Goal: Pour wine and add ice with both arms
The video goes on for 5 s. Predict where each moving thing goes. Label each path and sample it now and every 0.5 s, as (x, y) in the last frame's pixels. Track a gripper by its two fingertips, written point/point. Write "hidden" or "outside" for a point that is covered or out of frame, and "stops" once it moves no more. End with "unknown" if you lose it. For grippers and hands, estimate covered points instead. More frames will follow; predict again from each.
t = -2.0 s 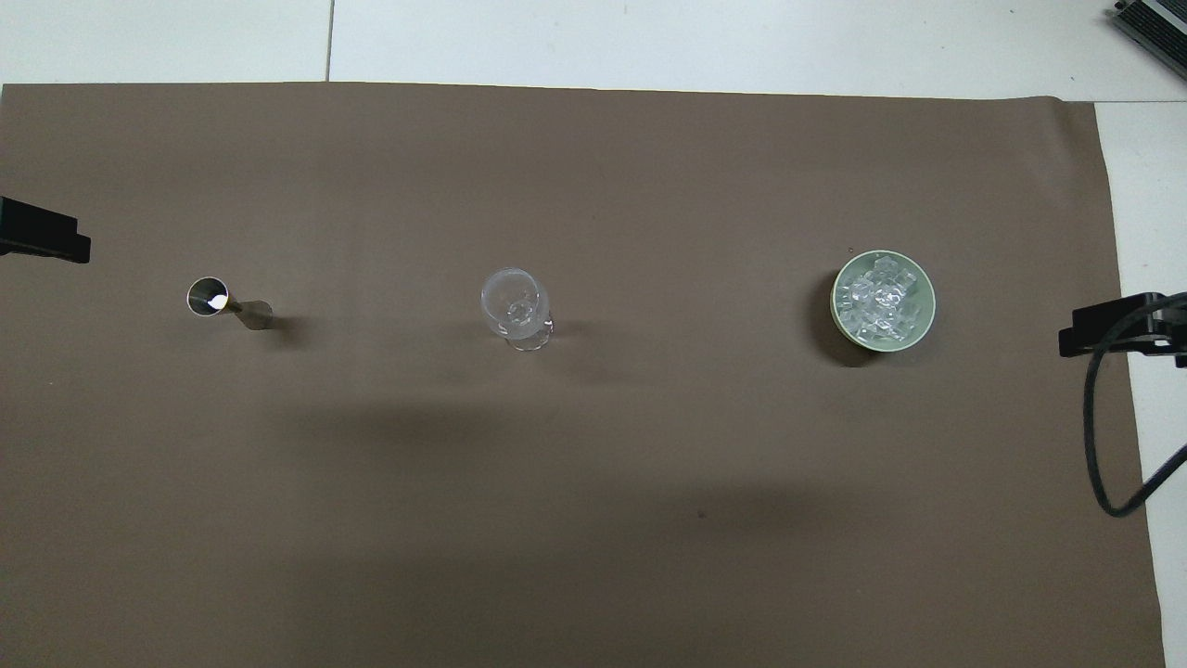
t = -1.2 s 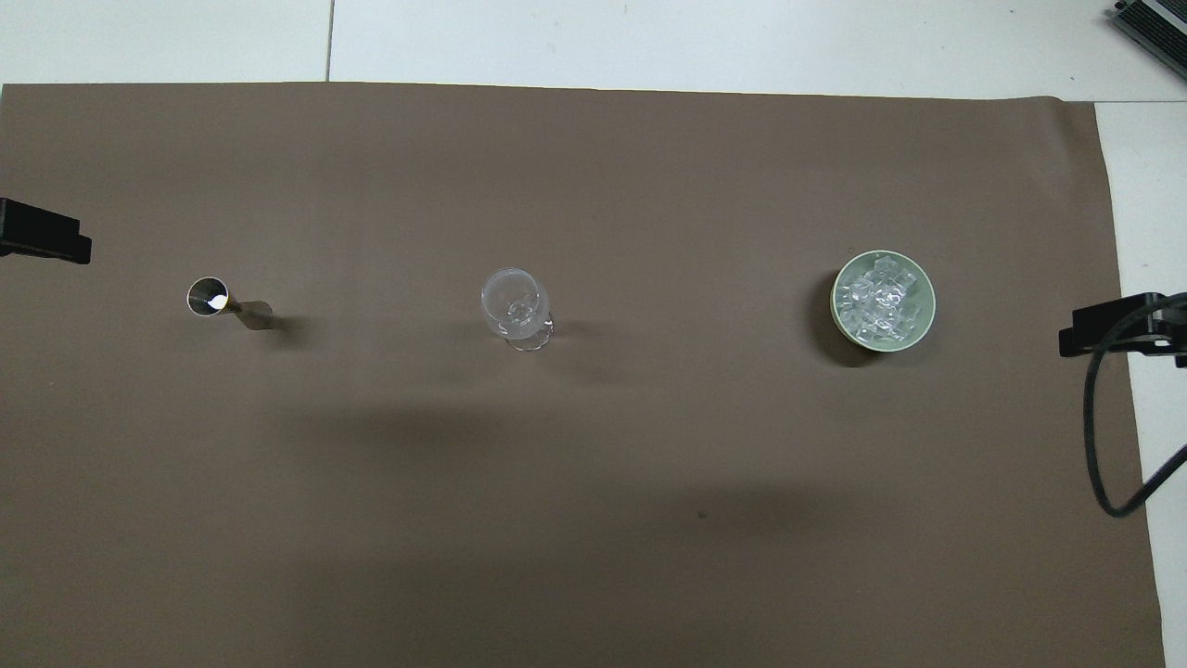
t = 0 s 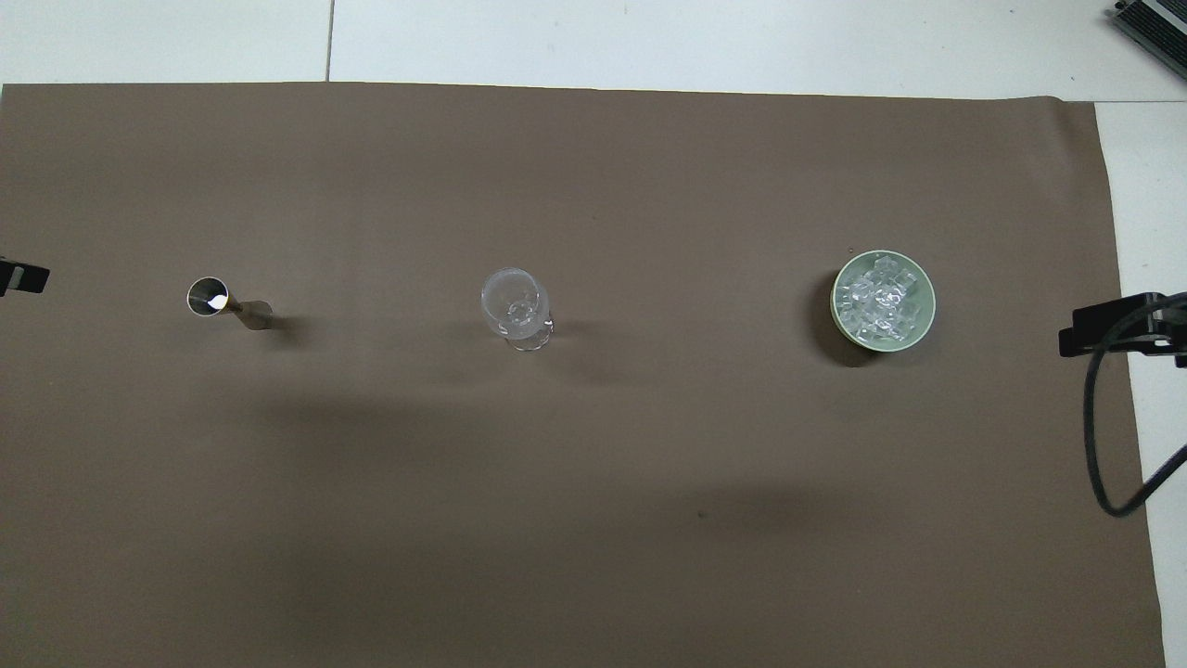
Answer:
robot's left gripper: (36, 280)/outside (39, 295)/(6, 235) (72, 313)/(66, 243) (122, 336)/(126, 269) (180, 334)/(183, 271) (192, 333)/(193, 269) (208, 338)/(211, 274) (222, 335)/(224, 273) (228, 328)/(230, 270) (233, 328)/(235, 275) (238, 327)/(239, 285)

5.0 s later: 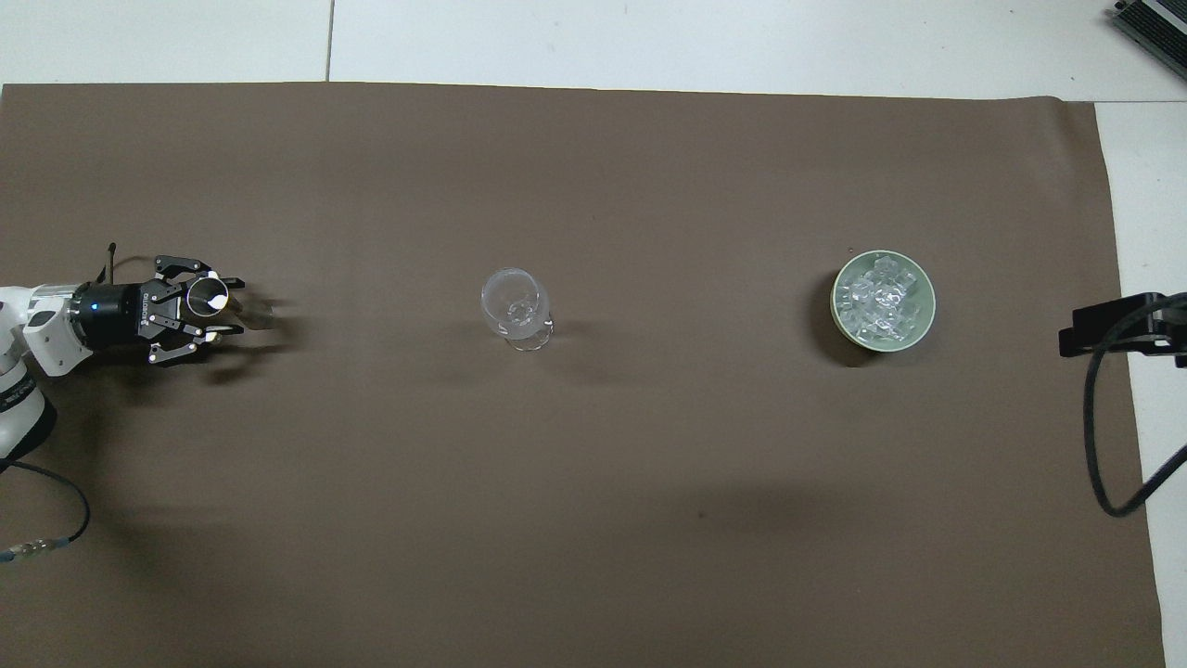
metal jigger: (228, 304) (228, 304) (228, 304) (239, 292) (246, 285) (277, 256) (304, 252) (382, 273) (412, 280) (420, 273) (429, 266)
robot's left gripper: (237, 327)/(239, 284) (242, 325)/(243, 292) (244, 317)/(245, 300) (252, 308)/(252, 291) (273, 288)/(274, 270) (300, 270)/(302, 250) (380, 281)/(383, 263) (411, 291)/(412, 273) (428, 292)/(430, 273) (441, 280)/(441, 262) (445, 281)/(445, 262)

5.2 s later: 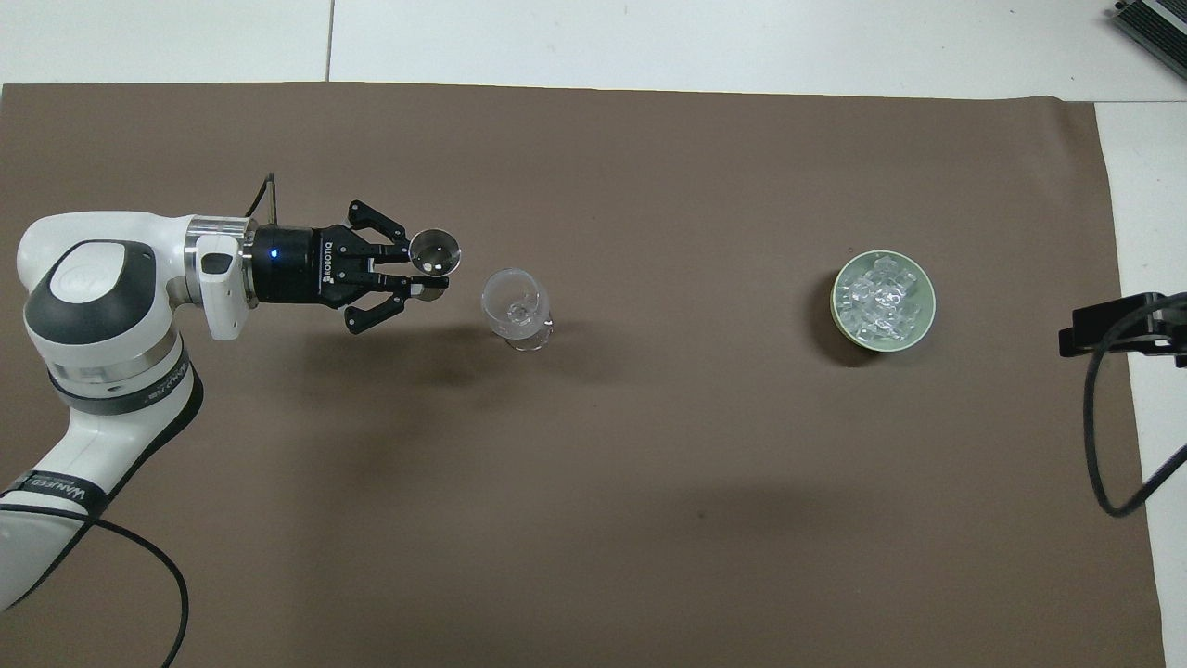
metal jigger: (432, 263) (434, 273) (434, 271) (440, 273) (443, 271) (448, 275) (460, 282) stops
robot's left gripper: (445, 285)/(445, 267) (448, 292)/(448, 274) (442, 287)/(442, 269) (456, 288)/(455, 270) (455, 289)/(454, 271) (452, 293)/(452, 274) (462, 300)/(462, 282) (459, 300)/(458, 282) (463, 305)/(462, 287) (455, 308)/(454, 291) (455, 306)/(453, 289)

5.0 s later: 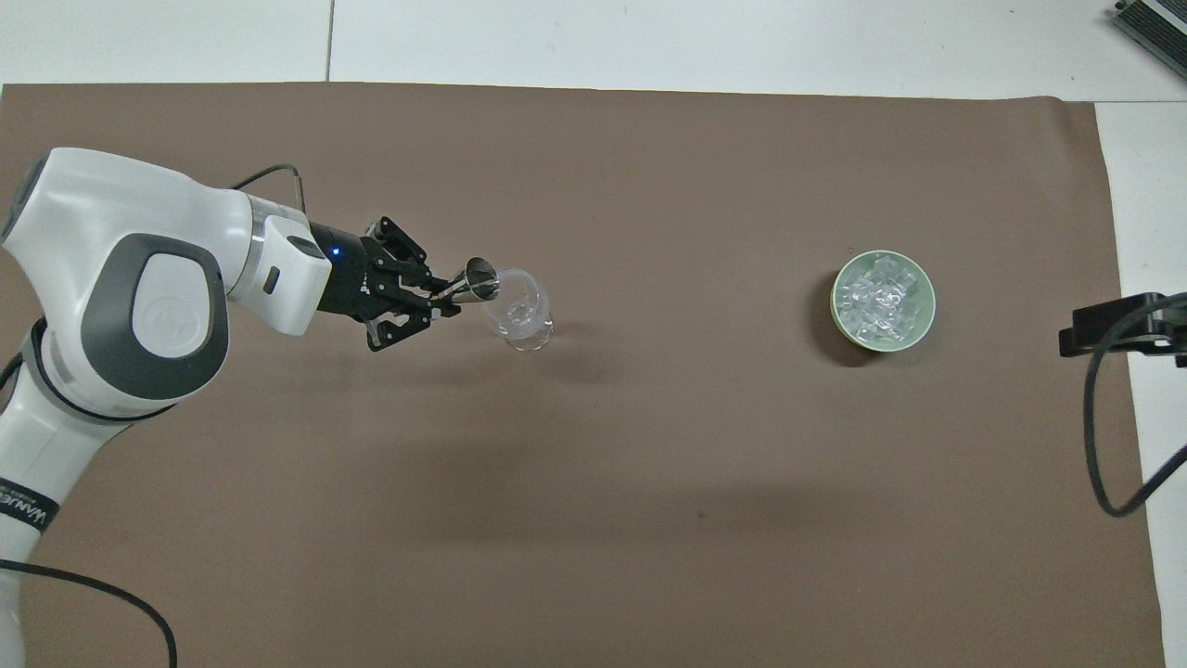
metal jigger: (458, 288) (456, 284) (447, 280) (460, 288) (457, 287) (451, 286) (451, 294) (458, 301) (466, 304) (468, 299) (431, 282)
robot's left gripper: (455, 306)/(453, 289) (450, 302)/(448, 285) (454, 302)/(452, 284) (453, 306)/(451, 289) (445, 303)/(441, 285) (440, 306)/(435, 288) (448, 317)/(443, 299) (448, 321)/(442, 303) (445, 320)/(439, 302) (451, 318)/(444, 300) (402, 291)/(395, 274)

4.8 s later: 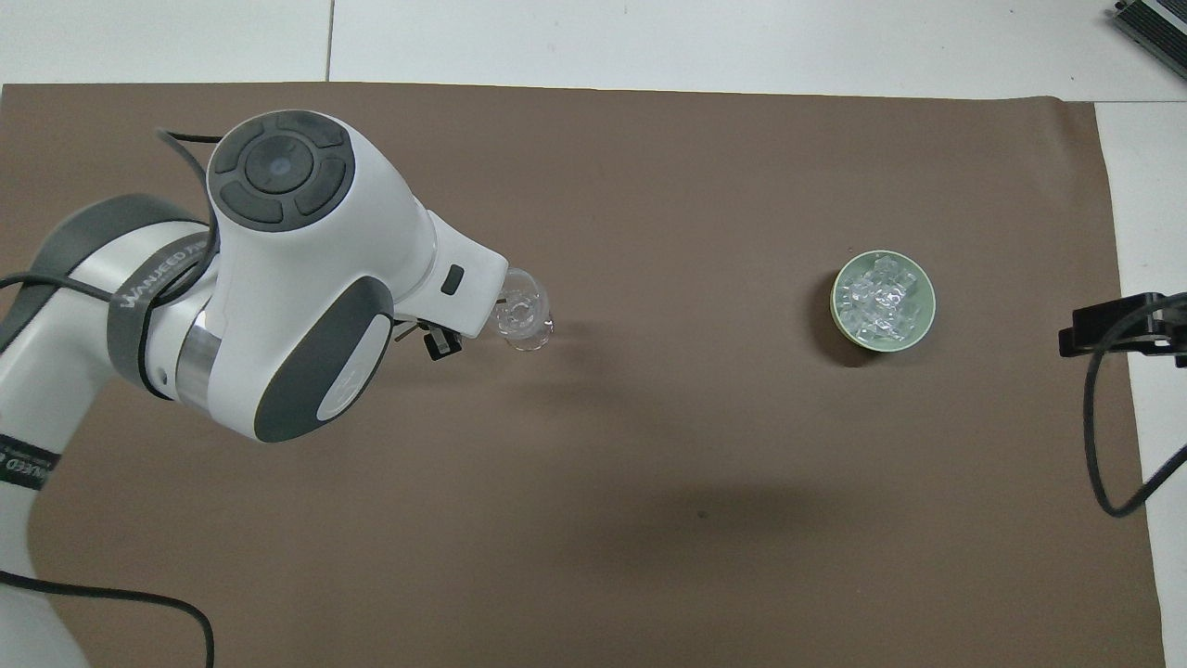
metal jigger: (469, 297) (363, 255) (294, 236) (227, 252) (189, 301) (175, 325) (184, 338) (189, 340) stops
robot's left gripper: (432, 309)/(425, 291) (345, 270)/(338, 252) (242, 269)/(241, 252) (187, 294)/(189, 277) (207, 321)/(210, 305) (196, 335)/(198, 319) (200, 346)/(202, 330) (206, 350)/(208, 334) stops
robot's right gripper: (1176, 353)/(1068, 343) (1176, 353)/(1068, 343) (1176, 353)/(1068, 343) (1176, 353)/(1068, 343) (1171, 342)/(1064, 332) (1091, 293)/(996, 290) (998, 254)/(919, 253) (948, 276)/(878, 276) (917, 279)/(856, 282) (903, 286)/(858, 289) (908, 298)/(863, 301)

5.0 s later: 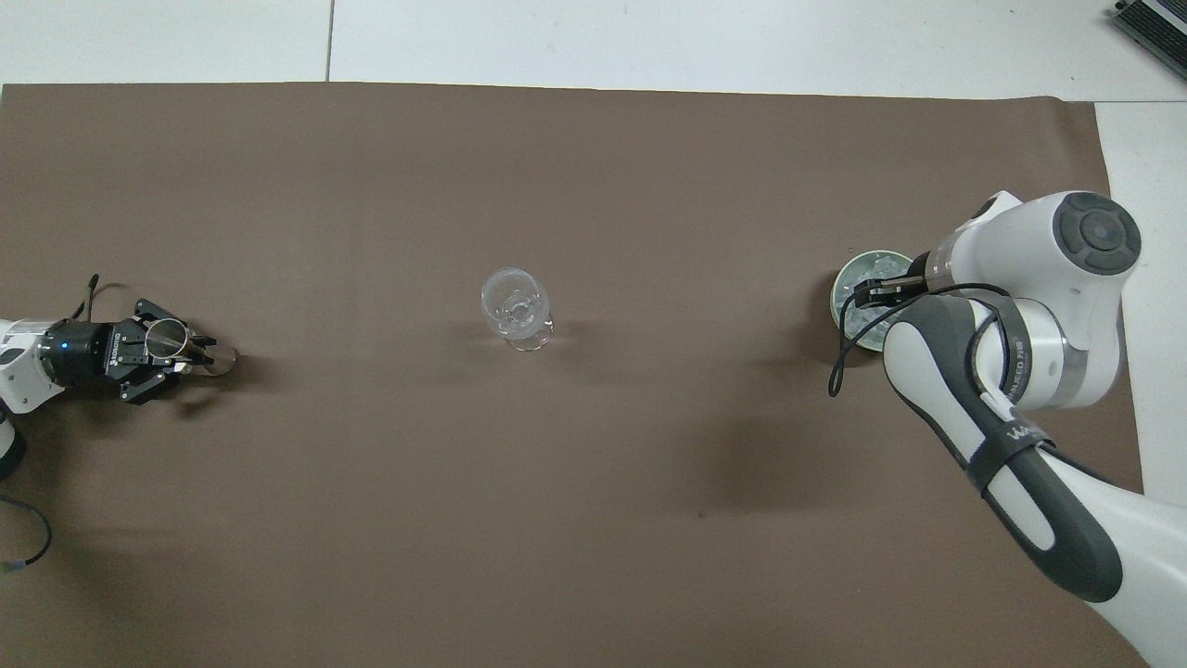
clear ice cube: (883, 301) (883, 301) (883, 301) (883, 301) (902, 290) (928, 284) (894, 291) (702, 316) (614, 316) (521, 302) (509, 301)
robot's left gripper: (207, 358)/(209, 343) (209, 360)/(211, 343) (196, 376)/(202, 333) (149, 373)/(155, 317) (70, 347)/(79, 286) (126, 293)/(130, 231) (148, 299)/(119, 247) (87, 300)/outside (84, 291)/outside (67, 292)/outside (55, 289)/outside
robot's right gripper: (908, 298)/(863, 301) (905, 296)/(869, 299) (908, 291)/(872, 294) (899, 290)/(879, 291) (912, 277)/(891, 278) (950, 270)/(924, 271) (848, 284)/(820, 282) (702, 310)/(675, 303) (587, 287)/(562, 276) (539, 280)/(515, 270) (531, 287)/(507, 278)

